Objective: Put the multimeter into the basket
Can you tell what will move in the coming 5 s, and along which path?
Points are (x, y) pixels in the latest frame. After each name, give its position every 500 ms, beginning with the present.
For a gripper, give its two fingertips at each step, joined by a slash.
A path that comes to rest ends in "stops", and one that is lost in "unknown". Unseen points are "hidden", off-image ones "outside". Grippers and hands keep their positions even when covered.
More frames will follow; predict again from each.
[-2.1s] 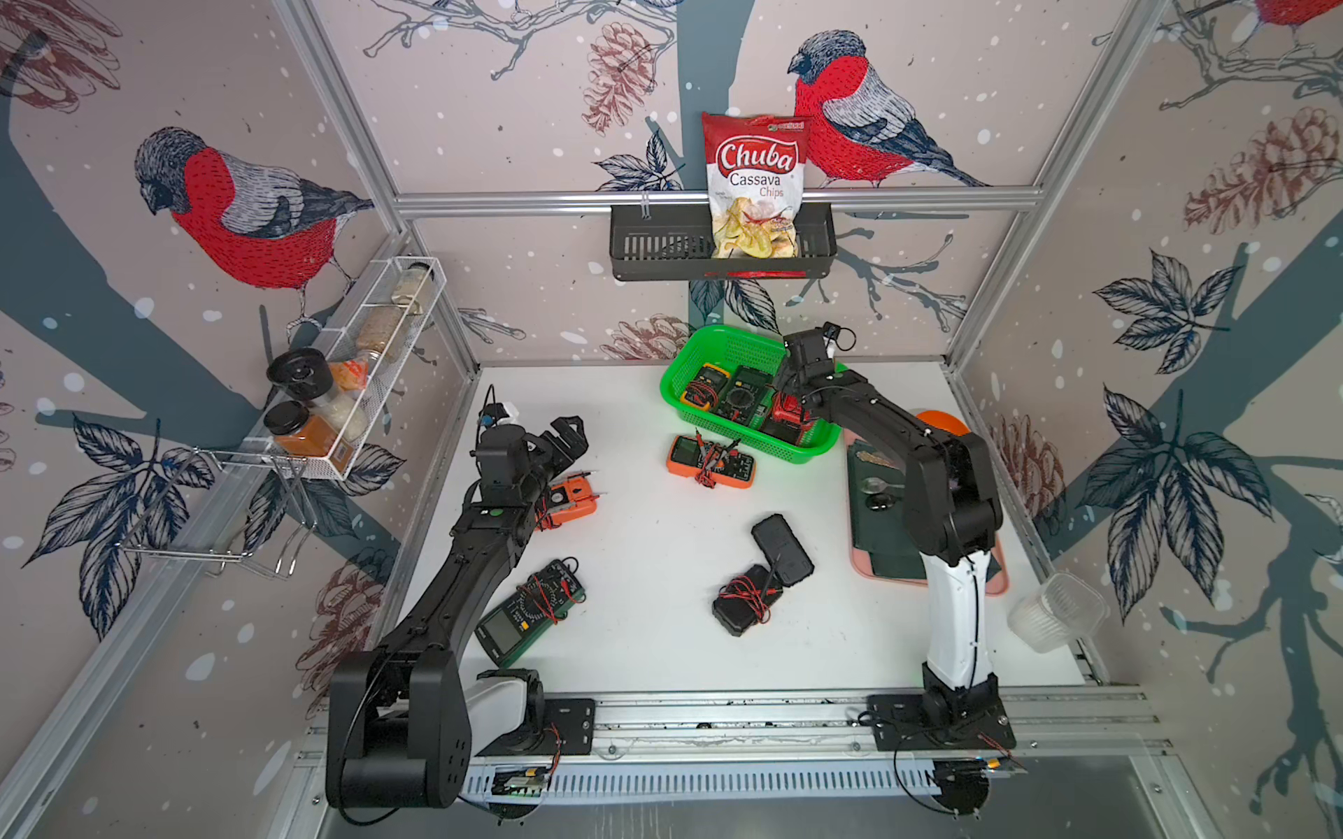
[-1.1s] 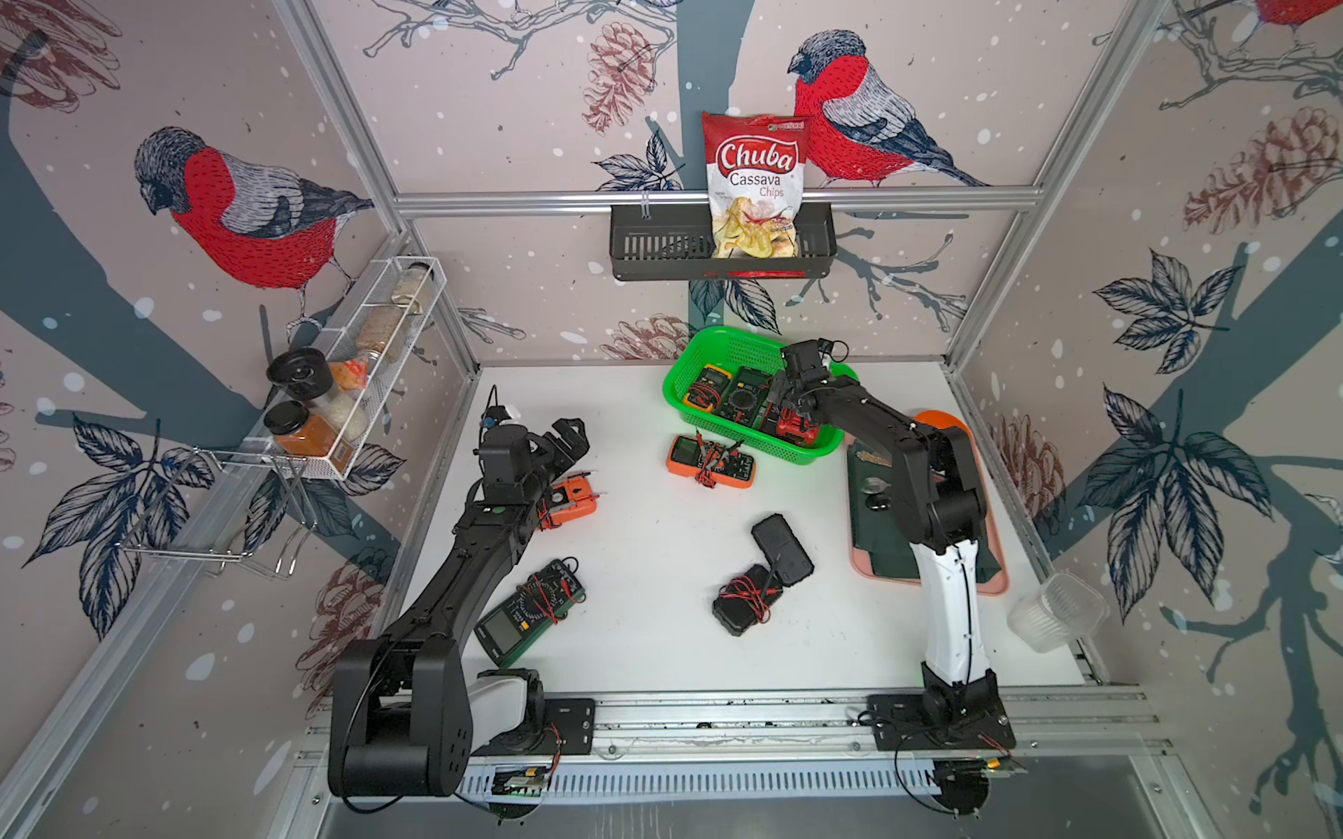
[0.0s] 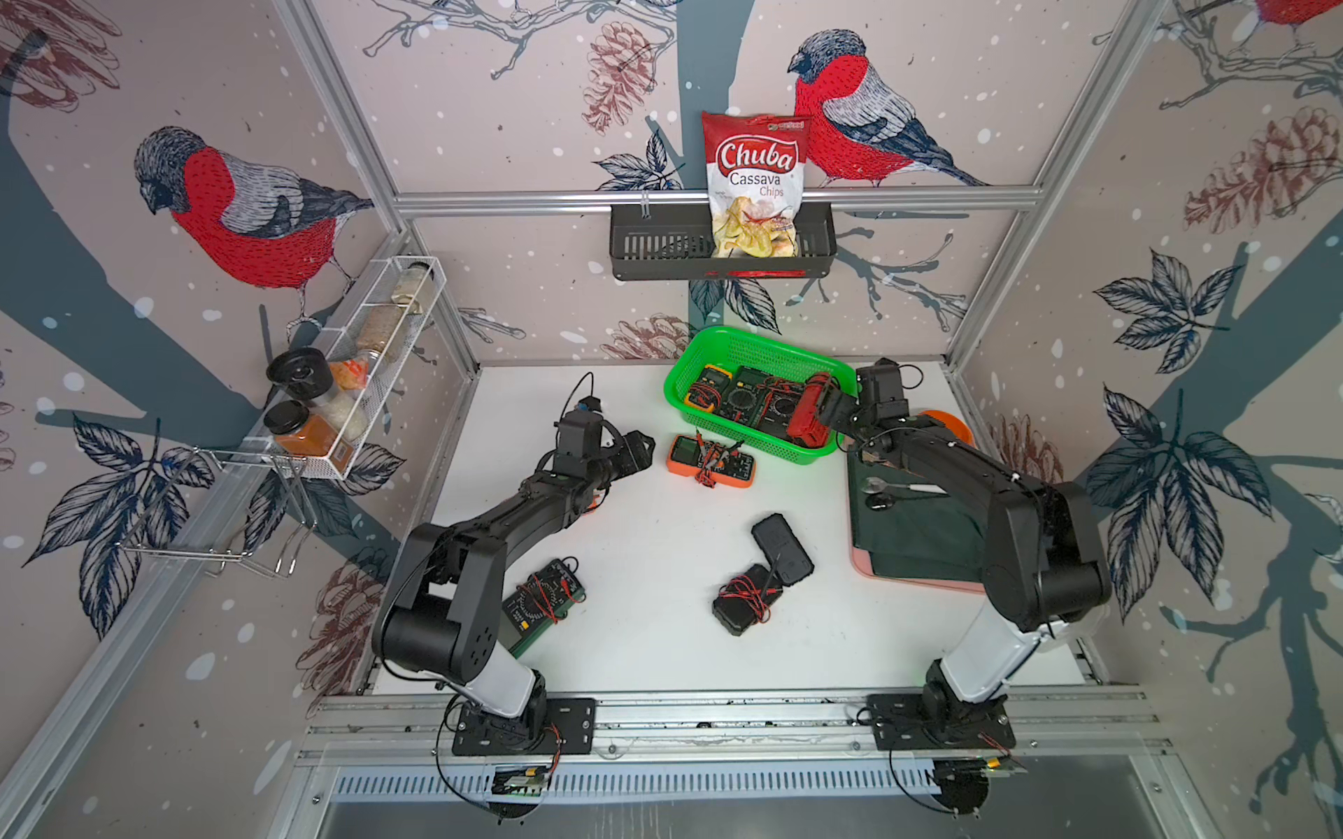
orange multimeter with dark face: (711, 461) (713, 461) (715, 461) (726, 470) (732, 470) (734, 472) (734, 472) (736, 470) (743, 469) (740, 478) (725, 475)
robot's left gripper: (624, 453)/(653, 442) (656, 453)/(685, 446) (671, 459)/(691, 455) (691, 486)/(708, 485) (675, 464)/(716, 475) (690, 449)/(720, 480) (701, 452)/(726, 485) (697, 464)/(721, 500) (706, 465)/(725, 495) (704, 472)/(726, 506) (683, 473)/(709, 507)
robot's right gripper: (826, 406)/(863, 422) (818, 411)/(854, 426) (783, 427)/(822, 435) (757, 448)/(796, 451) (767, 443)/(808, 448) (798, 432)/(849, 445) (818, 431)/(869, 446) stops

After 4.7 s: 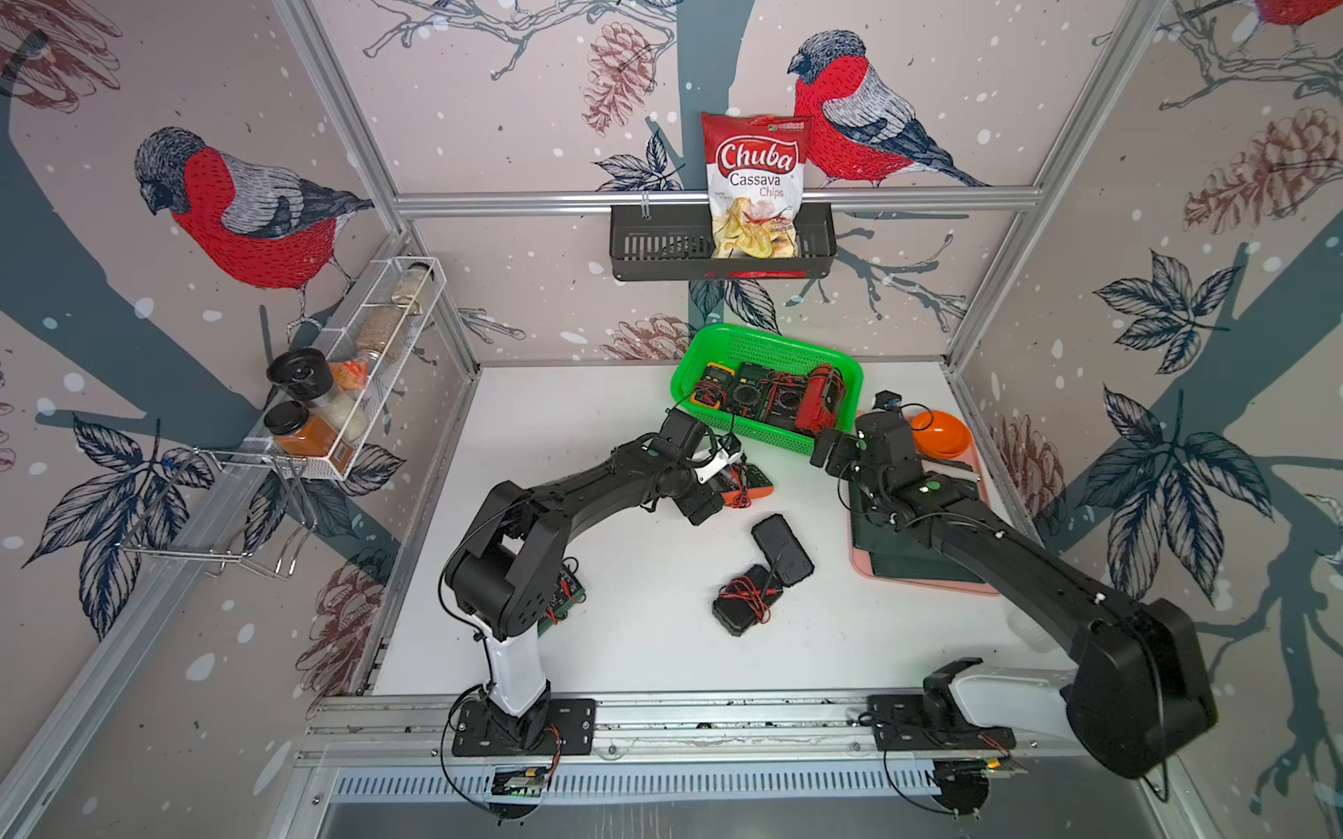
green plastic basket: (766, 388) (766, 388) (766, 388) (766, 388) (766, 388) (766, 388) (747, 397) (730, 405) stops
red multimeter: (818, 399) (818, 399) (818, 399) (818, 399) (818, 399) (818, 400) (802, 406) (787, 411) stops
orange multimeter with dark face: (732, 487) (719, 465) (705, 443) (722, 384) (720, 374) (716, 380) (698, 395) (682, 407) (682, 407) hidden (682, 407)
dark green multimeter: (751, 390) (751, 390) (751, 390) (751, 390) (751, 390) (751, 392) (731, 403) (713, 413) stops
dark multimeter with red trim: (787, 399) (787, 399) (787, 399) (787, 399) (787, 399) (785, 400) (766, 408) (749, 415) stops
robot's left gripper: (695, 472)/(719, 506) (675, 474)/(704, 508) (657, 448)/(695, 476) (681, 372)/(723, 390) (687, 360)/(724, 374) (689, 373)/(725, 385) (665, 393)/(704, 399) (649, 412)/(689, 415) (653, 411)/(698, 415) (654, 405)/(693, 407) (663, 419)/(682, 420)

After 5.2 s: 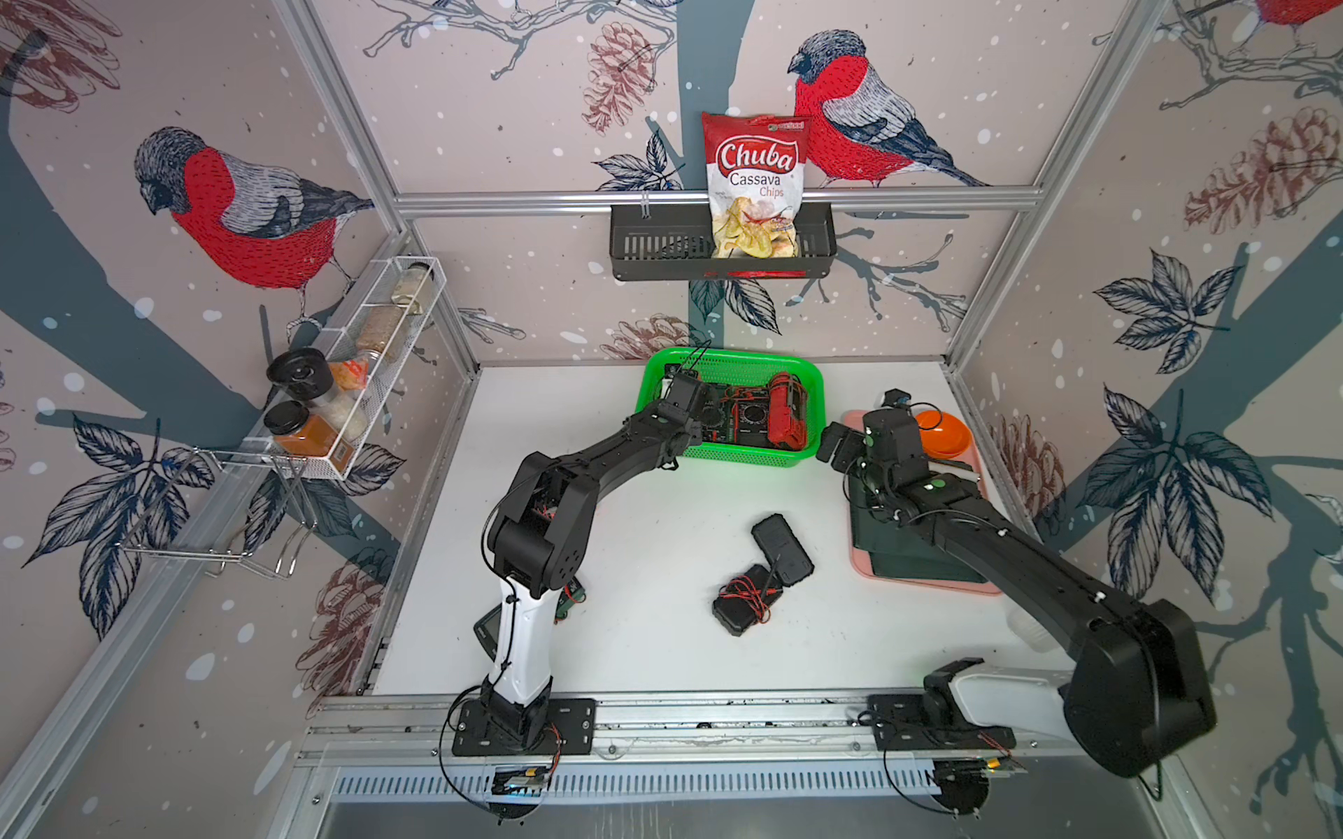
plain black multimeter: (783, 547) (783, 547) (783, 547) (781, 550) (782, 548) (785, 541) (778, 478) (767, 404) (735, 389) (724, 411) (721, 408)
robot's left gripper: (666, 421)/(685, 421) (651, 415)/(689, 412) (638, 418)/(680, 413) (598, 440)/(647, 427) (587, 445)/(636, 429) (581, 450)/(630, 433) (572, 452)/(622, 434) (574, 459)/(623, 442) stops
robot's right gripper: (824, 432)/(873, 450) (801, 447)/(852, 456) (784, 508)/(830, 506) (766, 560)/(814, 545) (761, 555)/(810, 537) (766, 539)/(795, 529) (755, 481)/(791, 475) (752, 391)/(787, 395) (721, 379)/(752, 384) (708, 406)/(738, 412) (698, 398)/(741, 405)

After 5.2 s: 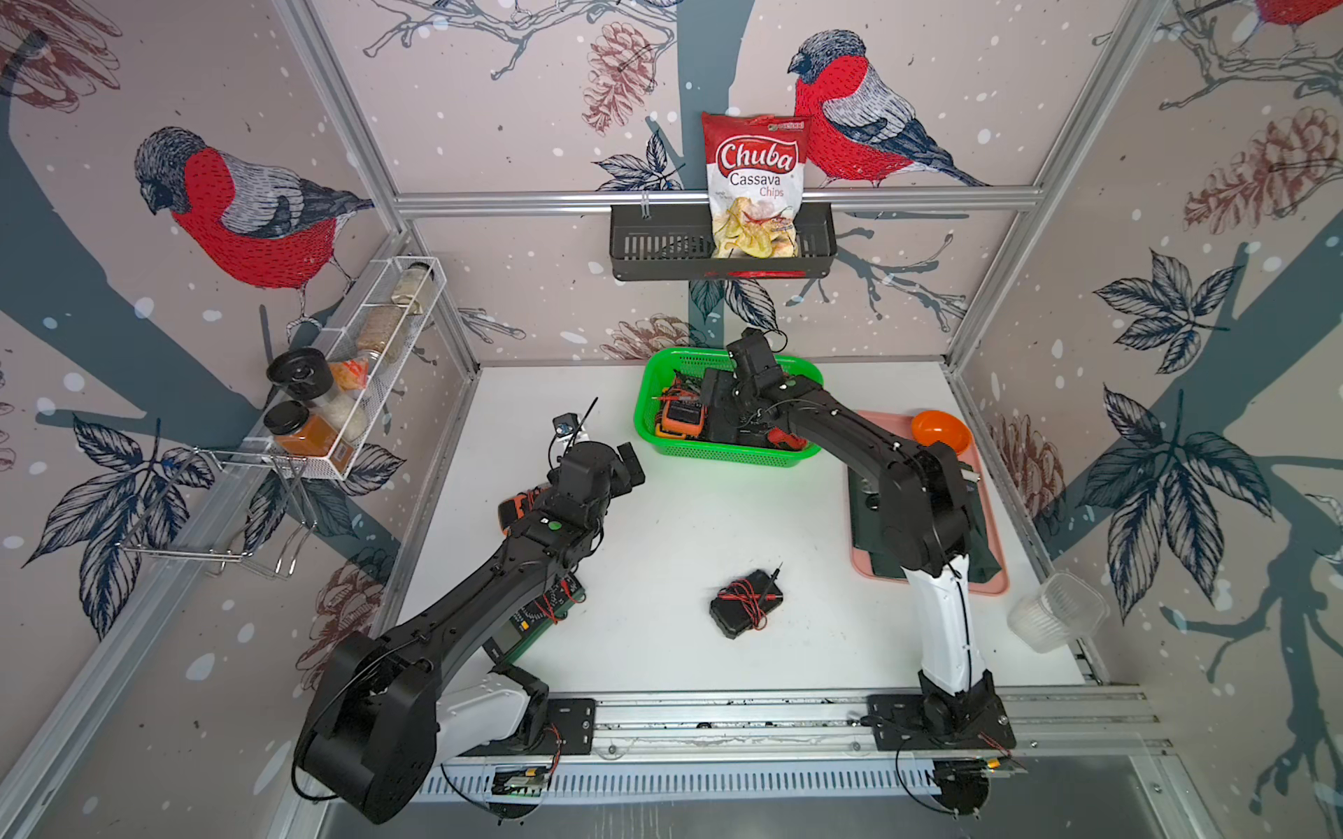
black multimeter wrapped in red leads: (745, 604) (745, 604) (745, 604) (745, 604) (745, 604) (742, 599) (740, 559) (751, 481) (765, 402) (771, 404) (768, 413)
robot's left gripper: (580, 462)/(629, 446) (592, 469)/(641, 457) (672, 522)/(717, 542) (724, 563)/(761, 601) (729, 578)/(764, 621) (723, 581)/(748, 612) (717, 552)/(746, 578) (714, 446)/(751, 455) (736, 394)/(771, 398) (743, 402)/(776, 405) (742, 415)/(774, 416)
robot's right gripper: (701, 384)/(746, 391) (722, 409)/(769, 413) (796, 446)/(848, 456) (845, 448)/(897, 468) stops

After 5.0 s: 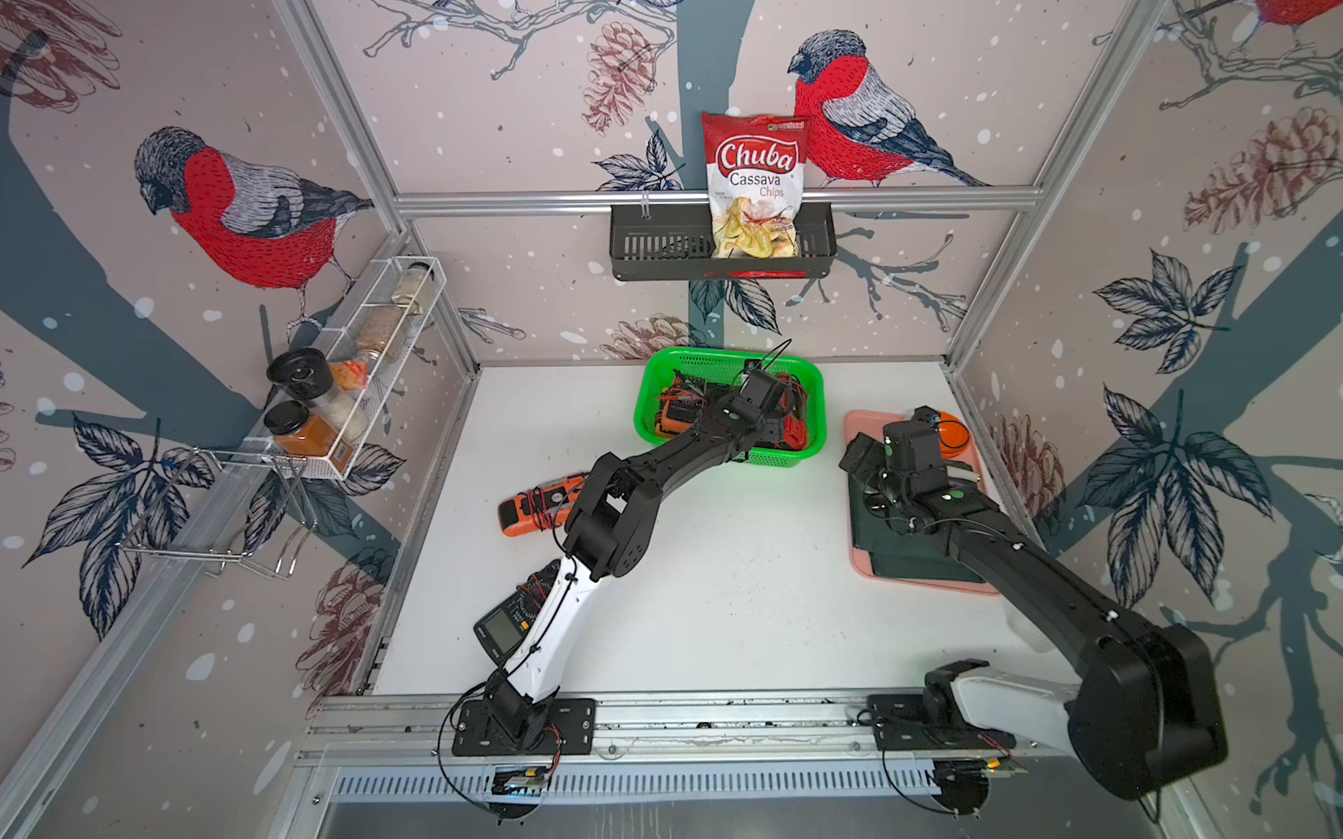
bright orange multimeter: (548, 503) (548, 503) (548, 503) (548, 503) (548, 503) (548, 503) (548, 503) (560, 507) (590, 519) (611, 538) (618, 549)
robot's left gripper: (742, 414)/(774, 416) (735, 408)/(780, 410) (747, 401)/(761, 402) (747, 403)/(761, 403) (710, 401)/(758, 402) (558, 477)/(604, 453) (488, 523)/(518, 479) (503, 506)/(533, 468) (547, 488)/(583, 463) (590, 483)/(627, 466) (576, 488)/(617, 464)
robot's right gripper: (851, 444)/(899, 469) (845, 446)/(893, 469) (843, 444)/(890, 467) (840, 442)/(887, 465) (838, 439)/(886, 460) (832, 438)/(882, 456) (821, 439)/(871, 453) (819, 438)/(869, 452) (808, 435)/(859, 448) (756, 446)/(803, 446) (713, 469)/(760, 461)

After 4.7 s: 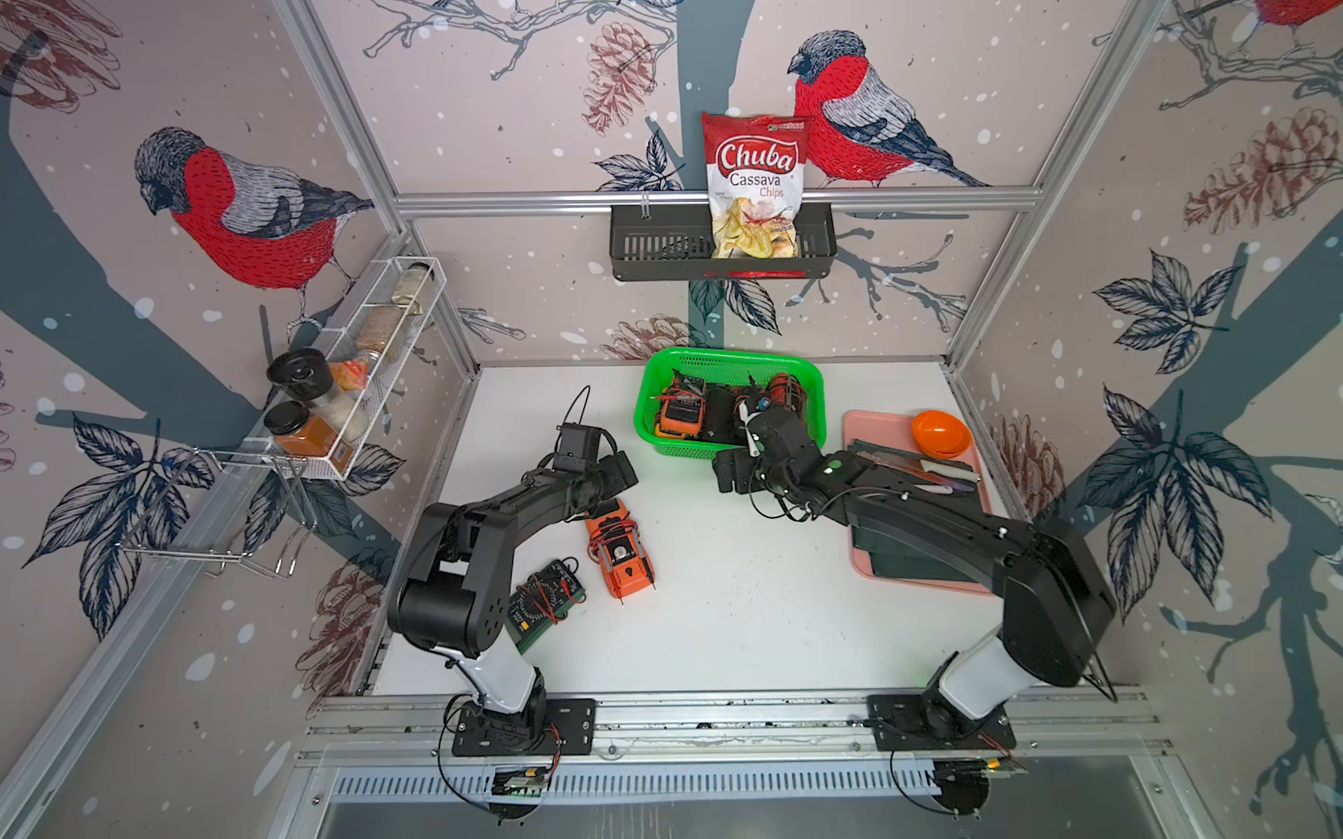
bright orange multimeter: (617, 547) (618, 551) (620, 552) (621, 550) (623, 548) (634, 503) (658, 416) (682, 376) (683, 388) (680, 397) (680, 399)
robot's left gripper: (596, 489)/(632, 470) (576, 523)/(619, 497) (593, 557)/(638, 532) (597, 563)/(643, 544) (596, 553)/(638, 539) (602, 502)/(647, 491) (622, 404)/(667, 406) (661, 364)/(701, 372) (664, 380)/(702, 386) (663, 392)/(701, 395) (662, 372)/(708, 374)
robot's right gripper: (714, 463)/(761, 454) (731, 467)/(779, 465) (751, 463)/(798, 468) (754, 462)/(801, 469) (763, 455)/(810, 463) (780, 451)/(827, 462) (787, 448)/(834, 461) stops

